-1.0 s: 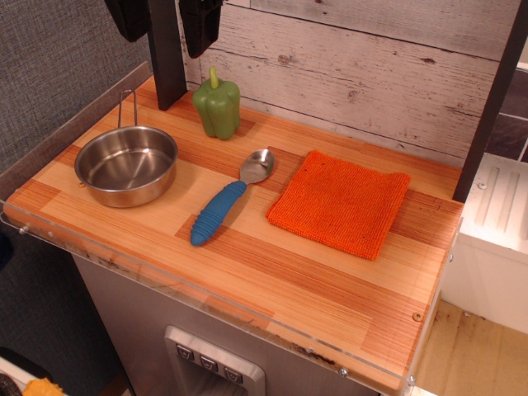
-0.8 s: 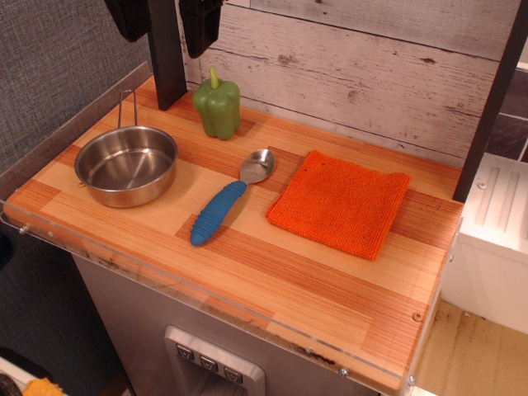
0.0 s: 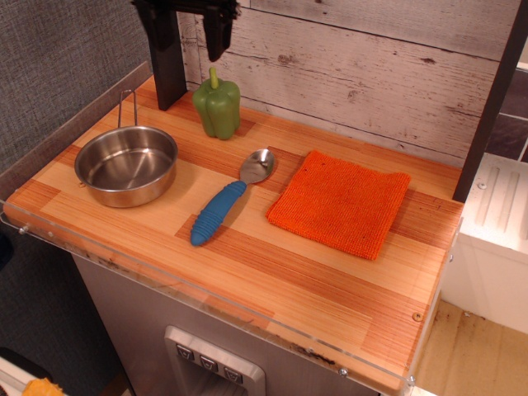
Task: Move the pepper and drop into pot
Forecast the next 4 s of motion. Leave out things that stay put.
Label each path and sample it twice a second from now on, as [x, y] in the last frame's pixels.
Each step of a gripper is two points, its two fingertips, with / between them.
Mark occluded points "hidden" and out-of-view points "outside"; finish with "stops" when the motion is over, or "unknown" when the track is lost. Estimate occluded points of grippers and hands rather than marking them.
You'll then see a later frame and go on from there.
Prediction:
green bell pepper: [218, 106] [217, 106] [215, 106] [211, 98] [191, 67] [123, 121] [120, 148] [143, 145] [143, 144]
black robot gripper: [163, 49]/[214, 59] [183, 64]/[226, 78] [196, 81]/[224, 90] [202, 75]/[216, 78] [183, 40]/[198, 41] [113, 90]/[130, 93] [111, 121]/[126, 124] [116, 110]/[158, 116] [120, 48]/[174, 54]

